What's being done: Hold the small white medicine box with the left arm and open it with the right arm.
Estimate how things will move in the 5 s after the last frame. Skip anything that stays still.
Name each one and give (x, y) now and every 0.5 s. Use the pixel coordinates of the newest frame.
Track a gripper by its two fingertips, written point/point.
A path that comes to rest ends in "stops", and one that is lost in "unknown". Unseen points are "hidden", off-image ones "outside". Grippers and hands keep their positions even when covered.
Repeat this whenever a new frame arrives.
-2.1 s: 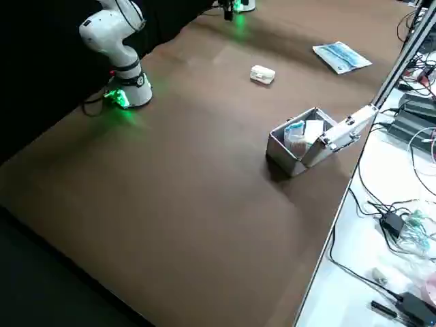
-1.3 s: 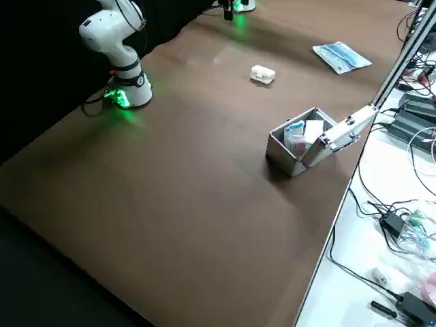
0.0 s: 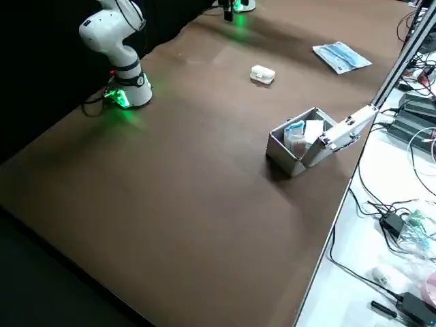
left gripper: (228, 20)/(245, 5) (228, 21)/(245, 5) (228, 21)/(245, 5) (231, 34)/(247, 18) (237, 56)/(251, 40) (244, 79)/(257, 63) (250, 98)/(263, 84) (255, 94)/(264, 83) (259, 91)/(266, 83) (260, 89)/(265, 83) (258, 87)/(262, 83)
right gripper: outside outside (335, 25)/(324, 8) (328, 31)/(316, 16) (316, 44)/(301, 30) (299, 60)/(282, 46) (284, 74)/(266, 60) (281, 76)/(263, 63) (278, 78)/(259, 65) (275, 80)/(257, 67) (274, 80)/(256, 68)

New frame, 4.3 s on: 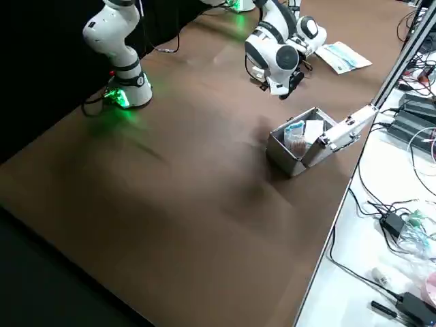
left gripper: (262, 89)/(267, 83) (259, 88)/(264, 83) (257, 87)/(260, 83) (255, 86)/(258, 83) (255, 84)/(258, 82) (256, 83)/(258, 81) (256, 81)/(258, 79) (257, 80)/(259, 78) (257, 79)/(259, 77) (258, 77)/(260, 75) (258, 75)/(260, 73)

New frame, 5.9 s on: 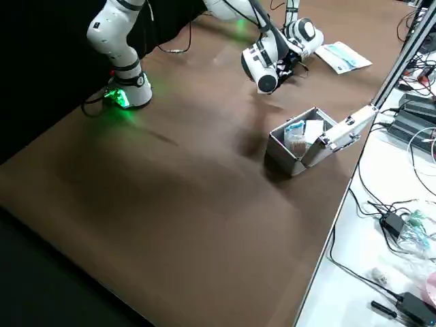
left gripper: (259, 73)/(261, 71) (259, 72)/(261, 70) (260, 71)/(262, 69) (260, 70)/(262, 68) (260, 68)/(262, 66) (261, 67)/(263, 65) (262, 65)/(264, 63) (266, 64)/(268, 62) (272, 67)/(275, 64) (279, 73)/(284, 67) (280, 75)/(288, 65)
right gripper: (273, 80)/(255, 68) (280, 77)/(262, 65) (287, 75)/(269, 61) (306, 56)/(291, 41) (328, 33)/(314, 19) (344, 14)/(332, 4) (352, 3)/(339, 0) outside outside outside outside

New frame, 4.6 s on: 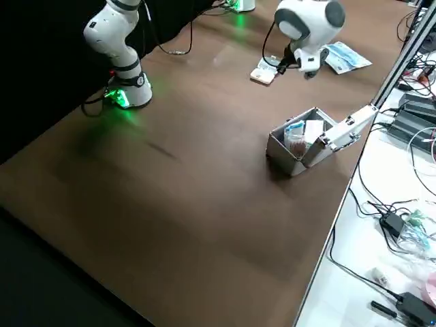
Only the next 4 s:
left gripper: (281, 74)/(285, 67) (279, 75)/(288, 64) (277, 73)/(290, 58) (270, 49)/(285, 33) (263, 25)/(280, 9) (244, 20)/(261, 4) (242, 22)/(258, 6) (240, 25)/(256, 10) (239, 27)/(255, 12)

